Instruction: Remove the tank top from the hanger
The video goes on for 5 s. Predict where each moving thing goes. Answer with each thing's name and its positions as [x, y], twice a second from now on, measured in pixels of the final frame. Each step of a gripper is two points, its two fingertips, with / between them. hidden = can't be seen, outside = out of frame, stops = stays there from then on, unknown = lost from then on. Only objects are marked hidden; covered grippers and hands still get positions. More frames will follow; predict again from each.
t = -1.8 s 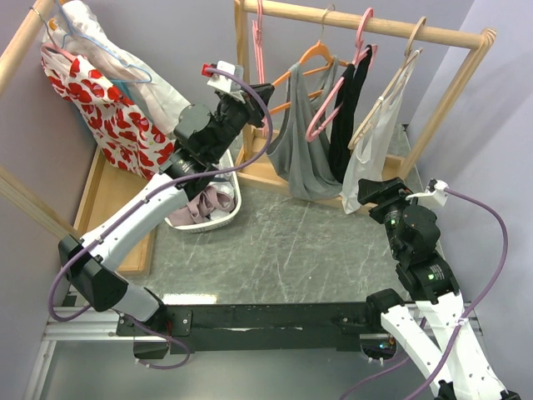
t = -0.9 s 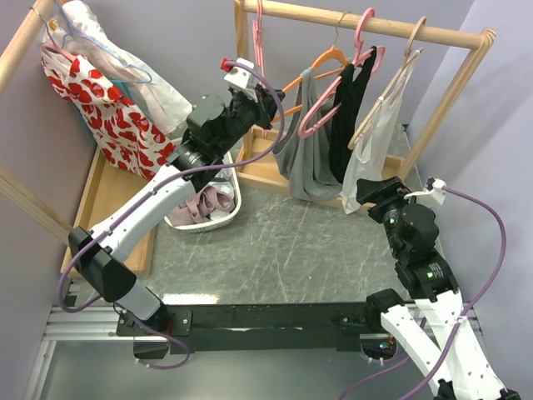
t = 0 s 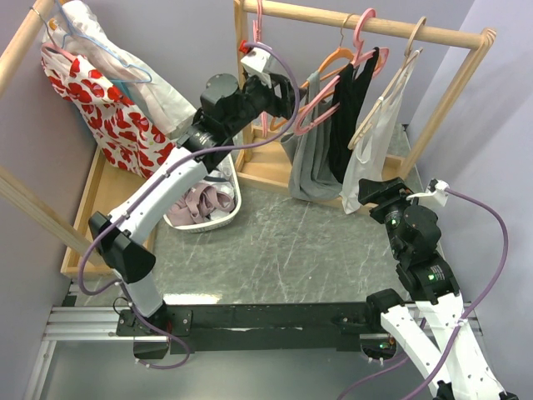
gray tank top: [317, 148] [317, 148] [318, 147] [320, 146] [322, 147] [316, 137] [308, 134] [298, 144] [286, 166] [289, 190] [296, 207]
orange hanger: [326, 84] [327, 85] [328, 85] [329, 85] [331, 85] [319, 77] [301, 75] [281, 95] [261, 134] [262, 176] [270, 209]
robot's left gripper: [283, 78]/[305, 90] [296, 72]/[315, 86] [308, 66]/[325, 78] [319, 80]/[324, 83] [323, 82]/[323, 82] [308, 74]/[308, 74] [288, 74]/[288, 74] [271, 93]/[272, 93] [237, 137]/[237, 137] [229, 175]/[230, 175] [254, 207]/[254, 207]
robot's right gripper: [362, 180]/[379, 194] [363, 180]/[380, 194] [363, 180]/[380, 194] [362, 180]/[380, 194] [362, 181]/[380, 195] [362, 181]/[379, 195] [361, 182]/[378, 195] [362, 182]/[380, 195] [347, 176]/[365, 183] [328, 186]/[343, 183] [318, 196]/[333, 192]

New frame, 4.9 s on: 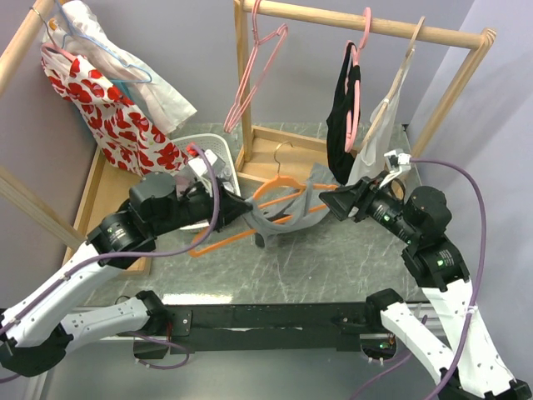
orange hanger: [269, 208] [274, 212] [278, 215] [270, 212] [264, 209] [265, 207] [266, 204] [266, 206] [266, 208] [275, 205] [284, 206]
robot's left gripper: [251, 205]/[251, 205] [266, 213]/[266, 213] [263, 213]/[263, 213] [256, 216]/[256, 216] [242, 209]/[242, 209] [245, 203]/[245, 203] [247, 201]/[247, 202] [255, 206]/[256, 206] [246, 207]/[246, 207] [254, 202]/[254, 202] [266, 204]/[266, 204]
robot's right gripper: [320, 193]/[335, 189] [317, 206]/[322, 206] [342, 200]/[342, 200] [360, 195]/[360, 195] [354, 198]/[354, 198] [349, 201]/[349, 201] [344, 208]/[344, 208] [349, 207]/[349, 207] [353, 199]/[353, 199] [339, 208]/[344, 209] [328, 198]/[336, 199]

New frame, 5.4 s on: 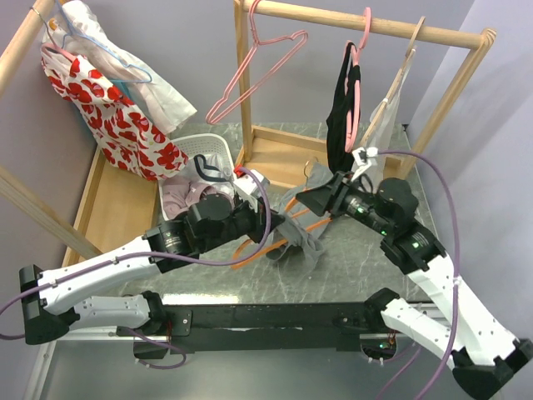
gray tank top: [303, 219] [304, 218] [304, 216] [308, 213] [310, 214] [313, 214] [313, 214] [313, 214] stops
orange hanger: [293, 217] [297, 212] [302, 206] [316, 203] [322, 203] [327, 203] [328, 202] [328, 202] [330, 202] stops
robot's left gripper: [283, 217]/[283, 217] [284, 208]/[285, 208] [289, 208]/[289, 208] [297, 213]/[298, 213] [298, 216]/[303, 220] [303, 218]/[305, 219] [304, 215]/[308, 219] [314, 212]/[314, 212] [310, 212]/[316, 216] [315, 220]/[315, 221] [310, 214]/[312, 215]
robot's right gripper: [298, 194]/[305, 193] [294, 192]/[301, 193] [289, 189]/[297, 190] [289, 192]/[292, 192] [297, 192]/[301, 193] [301, 191]/[305, 192] [300, 192]/[304, 193] [300, 192]/[304, 193] [302, 193]/[306, 194] stops

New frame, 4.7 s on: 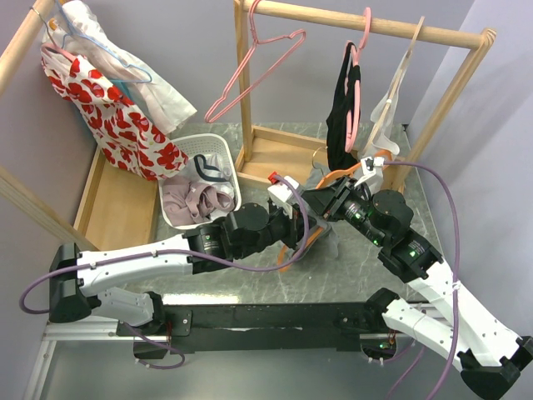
gray tank top: [317, 214] [317, 214] [316, 214] [315, 215] [316, 214] [314, 215] [310, 215] [312, 211] [313, 208] [313, 207] [307, 210]
orange hanger: [332, 202] [334, 202] [335, 202] [339, 200] [340, 200] [335, 206] [337, 208] [354, 199] [371, 189] [381, 185] [386, 187]
robot's left gripper: [315, 221]/[315, 221] [309, 211]/[312, 214] [315, 217]/[315, 217] [294, 218]/[305, 226] [307, 208]/[326, 222] [316, 214]/[317, 214] [299, 223]/[302, 225] [257, 234]/[272, 241] [263, 244]/[283, 255] [274, 240]/[299, 252] [302, 235]/[302, 235]
robot's right gripper: [303, 192]/[307, 193] [305, 193]/[309, 194] [306, 192]/[310, 193] [310, 190]/[314, 191] [309, 191]/[313, 191] [309, 191]/[313, 192] [302, 203]/[306, 203] [325, 188]/[330, 189] [336, 180]/[340, 182] [348, 174]/[353, 175] [351, 174]/[356, 176]

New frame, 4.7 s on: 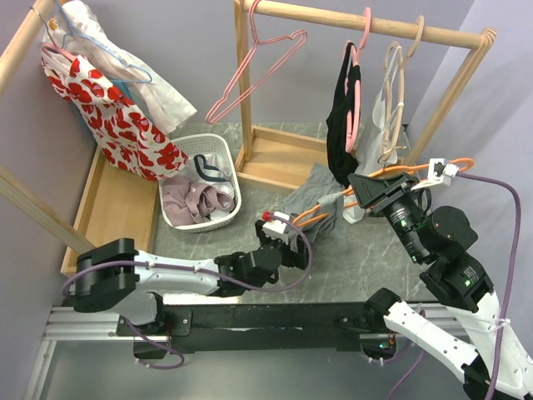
gray tank top: [311, 208] [303, 212] [295, 217] [259, 218] [268, 222] [269, 226] [269, 226] [270, 218] [264, 186] [227, 173] [210, 193]
orange hanger: [383, 186] [388, 188] [393, 190] [405, 192] [422, 197] [426, 198] [426, 198] [425, 198] [422, 196] [415, 192] [411, 191]
robot's left gripper: [284, 232]/[311, 243] [295, 235]/[295, 235] [242, 225]/[242, 225] [213, 205]/[213, 205] [273, 215]/[274, 215] [282, 202]/[298, 206] [276, 204]/[300, 208] [284, 213]/[284, 213] [269, 152]/[269, 152] [213, 133]/[214, 133] [185, 156]/[205, 152]
robot's right gripper: [350, 173]/[355, 175] [353, 174]/[358, 175] [358, 175]/[364, 177] [364, 177]/[370, 180] [382, 179]/[388, 182] [388, 181]/[394, 184] [388, 181]/[393, 184] [387, 181]/[393, 184] [384, 179]/[390, 182] [377, 176]/[382, 179] [371, 175]/[377, 178]

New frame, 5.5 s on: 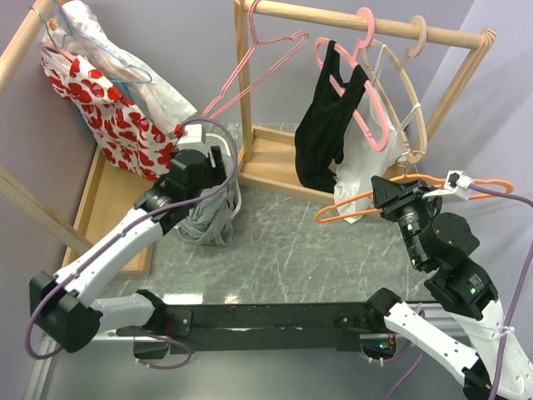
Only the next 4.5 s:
orange hanger: [413, 193] [399, 192] [391, 192] [389, 193] [380, 195] [344, 191] [302, 176] [270, 154] [277, 114] [282, 89]
robot's left gripper: [199, 167]/[223, 165] [285, 170]/[303, 186] [320, 190]/[334, 211] [335, 212]/[340, 221] [337, 220]/[337, 220] [300, 223]/[300, 223] [254, 228]/[254, 228] [249, 183]/[249, 183] [268, 123]/[268, 123] [269, 115]/[270, 115]
robot's right gripper: [374, 176]/[380, 179] [361, 177]/[366, 179] [353, 178]/[359, 180] [351, 178]/[357, 180] [352, 179]/[358, 181] [368, 184]/[385, 190] [377, 180]/[396, 189] [375, 179]/[394, 188] [369, 176]/[388, 184] [367, 176]/[387, 184]

